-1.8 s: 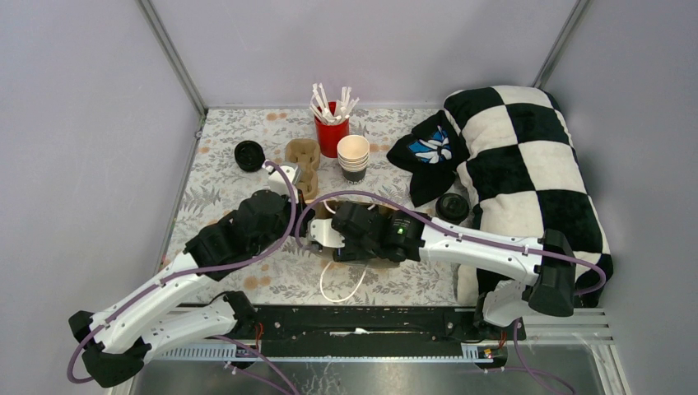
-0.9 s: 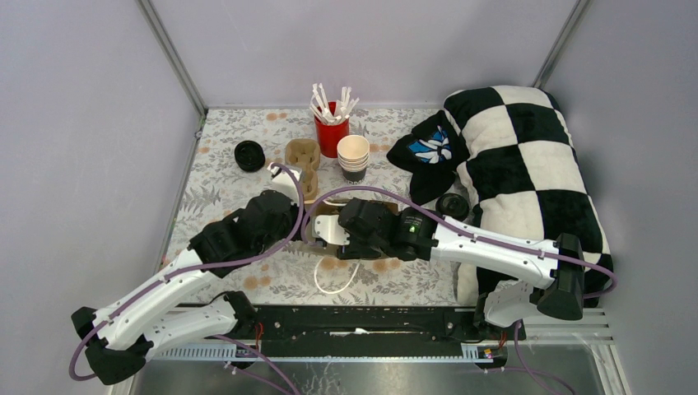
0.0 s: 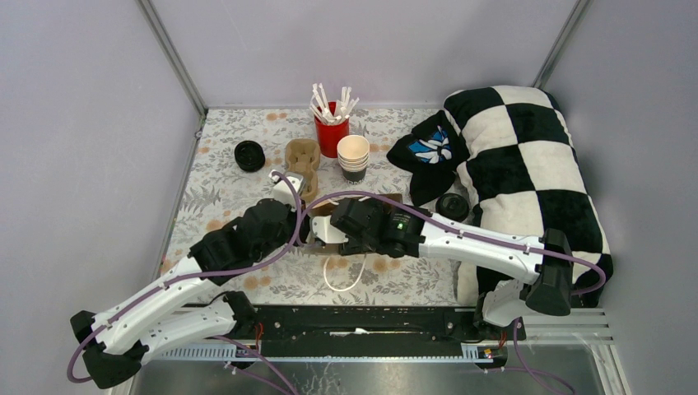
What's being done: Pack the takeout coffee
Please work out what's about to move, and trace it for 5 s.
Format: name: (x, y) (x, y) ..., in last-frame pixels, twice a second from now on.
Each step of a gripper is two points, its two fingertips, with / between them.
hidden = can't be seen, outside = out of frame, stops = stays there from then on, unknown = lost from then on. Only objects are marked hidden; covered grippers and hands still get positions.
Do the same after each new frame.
brown paper bag: (354, 225) (360, 227) (361, 226) (360, 223) (357, 219) (355, 218) (350, 219) (344, 224) (338, 226) stops
robot's left gripper: (313, 221)/(314, 221) (319, 224)/(321, 225) (321, 227)/(323, 228) (320, 227)/(322, 228) (316, 227)/(319, 228) (313, 226)/(313, 226) (312, 233)/(312, 233) (292, 222)/(307, 223) (262, 198)/(288, 198) (251, 196)/(277, 195) (263, 198)/(290, 198)
robot's right gripper: (368, 230)/(366, 203) (374, 234)/(376, 208) (379, 232)/(383, 205) (374, 226)/(380, 201) (369, 223)/(374, 197) (365, 221)/(368, 196) (364, 241)/(363, 214) (356, 248)/(354, 222) (351, 249)/(349, 224) (343, 247)/(341, 222) (349, 246)/(353, 214)

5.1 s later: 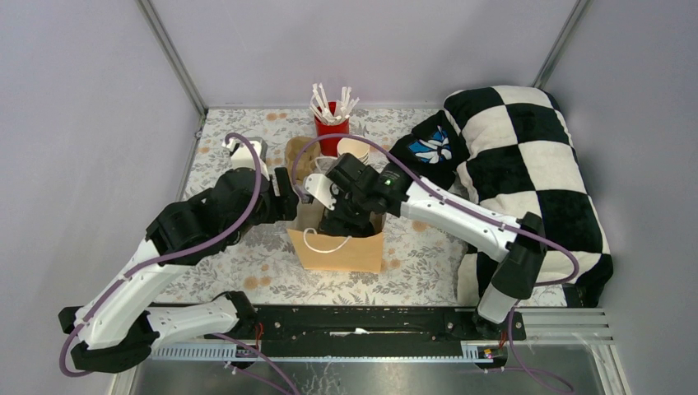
brown paper bag: (338, 228) (338, 228) (340, 228) (344, 225) (341, 217) (340, 214) (340, 214) (347, 220) (346, 225) (353, 207) (352, 202)
black lidded coffee cup: (359, 231) (359, 231) (359, 231) (356, 227) (349, 213) (347, 208) (347, 208) (345, 217) (333, 228) hidden (340, 203)
cardboard cup carrier: hidden hidden hidden hidden (341, 225) (341, 225) (341, 225) (349, 233) (346, 245) hidden hidden
robot's left gripper: (268, 197)/(297, 197) (280, 190)/(314, 188) (291, 204)/(323, 202) (313, 235)/(338, 231) (328, 225)/(353, 228) (286, 160)/(323, 155) (311, 169)/(314, 169) (320, 207)/(320, 207) (347, 223)/(348, 222) (346, 213)/(358, 212) (309, 187)/(332, 190)
robot's right gripper: (345, 236)/(352, 203) (343, 204)/(368, 174) (359, 212)/(396, 208) (331, 184)/(364, 179) (325, 161)/(358, 154) (370, 174)/(404, 178) (368, 200)/(371, 202) (370, 176)/(370, 176) (339, 163)/(339, 163) (338, 159)/(358, 159) (402, 124)/(433, 128)

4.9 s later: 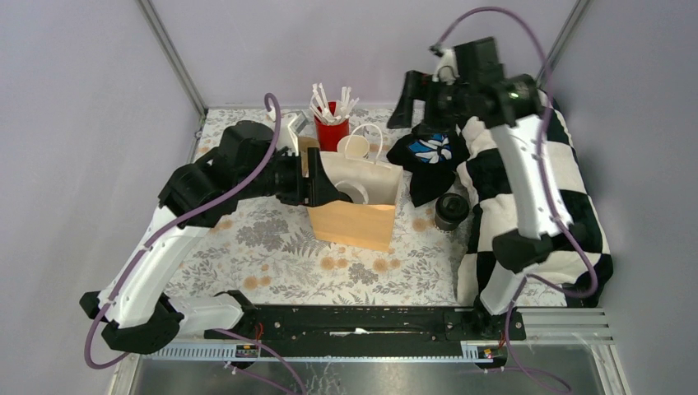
brown paper bag: (352, 202) (352, 202) (352, 202) (352, 202) (352, 202) (352, 202) (352, 202) (350, 203) (340, 206) (332, 215) (327, 227)
black lidded coffee cup: (340, 203) (340, 203) (340, 203) (340, 203) (340, 203) (340, 203) (340, 203) (337, 204) (327, 209) hidden (324, 224)
black lidded coffee cup: (450, 212) (450, 212) (450, 212) (452, 212) (454, 211) (449, 186) (432, 148) (410, 154) (377, 185) hidden hidden
robot's left gripper: (319, 192)/(340, 194) (285, 176)/(315, 177) (273, 179)/(305, 179) (272, 180)/(305, 181) (273, 181)/(306, 182) (275, 168)/(305, 164) (300, 170)/(313, 169) (309, 171)/(310, 172) (300, 182)/(300, 182) (294, 195)/(294, 195) (293, 204)/(293, 204)
robot's right gripper: (387, 126)/(417, 130) (437, 174)/(473, 178) (432, 204)/(464, 207) (442, 202)/(472, 208) (443, 203)/(469, 208) (446, 188)/(473, 190) (442, 146)/(468, 138) (407, 154)/(427, 140) (371, 186)/(390, 162) (345, 231)/(358, 200) (334, 264)/(344, 232)

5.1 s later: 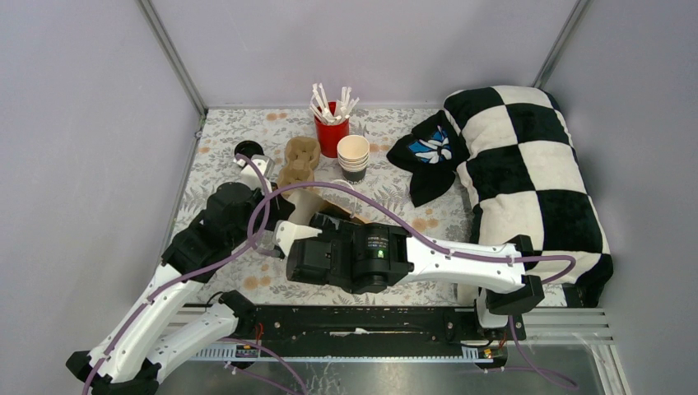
brown paper bag: (326, 229) (333, 236) (331, 237) (342, 232) (352, 224) (356, 229) (356, 226) stops
black lidded coffee cup: (324, 224) (323, 229) (321, 232) (327, 230) (336, 219) (337, 220) (339, 216) (334, 225) (332, 222) (332, 218) (335, 216)
robot's left gripper: (294, 205)/(294, 205) (289, 213)/(294, 213) (293, 208)/(295, 209) (297, 210)/(297, 210) (311, 205)/(311, 205) (313, 212)/(313, 212) stops
robot's right gripper: (335, 261)/(345, 229) (332, 274)/(337, 243) (332, 277)/(337, 246) (359, 265)/(361, 235) (368, 250)/(373, 221) (376, 245)/(379, 217) (382, 236)/(384, 208) (369, 233)/(372, 205) (371, 236)/(371, 208) (378, 234)/(377, 206) (374, 226)/(374, 200)

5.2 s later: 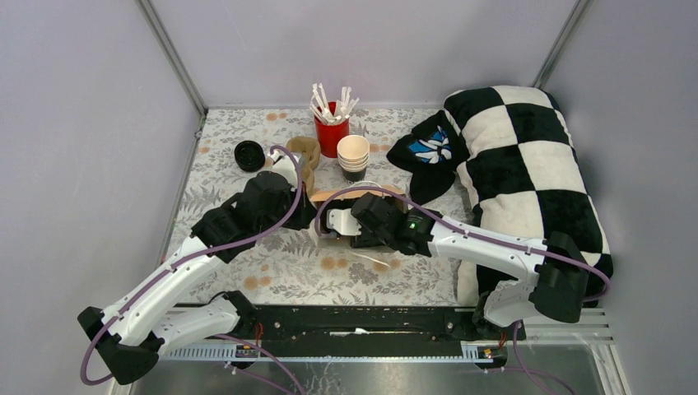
black lidded coffee cup: (336, 215) (338, 214) (339, 213) (339, 212) (338, 211) (337, 212) (336, 217) (338, 235) (336, 235) (334, 231) (327, 230)
robot's right gripper: (377, 225)/(378, 199) (380, 224)/(380, 198) (378, 220)/(379, 194) (379, 219)/(380, 193) (374, 215)/(376, 190) (376, 211)/(378, 187) (376, 215)/(377, 189) (376, 237)/(374, 210) (367, 238)/(364, 212) (360, 237)/(356, 212) (353, 232)/(350, 207)

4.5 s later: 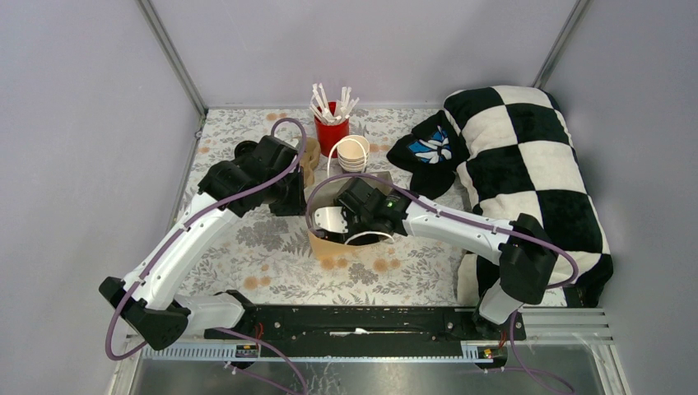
robot's left gripper: (307, 212)/(308, 212) (304, 208)/(304, 208) (302, 206)/(302, 206) (302, 204)/(302, 204) (305, 207)/(305, 207) (309, 195)/(309, 195) (311, 202)/(311, 202) (312, 207)/(312, 207) (300, 213)/(315, 212) (282, 202)/(310, 199) (263, 181)/(297, 174)
robot's right gripper: (362, 237)/(358, 212) (352, 233)/(349, 208) (361, 242)/(359, 210) (362, 247)/(366, 213) (360, 244)/(364, 223) (371, 241)/(378, 207) (373, 233)/(376, 221) (371, 231)/(372, 224) (367, 230)/(368, 220) (353, 212)/(356, 202) (334, 180)/(347, 155)

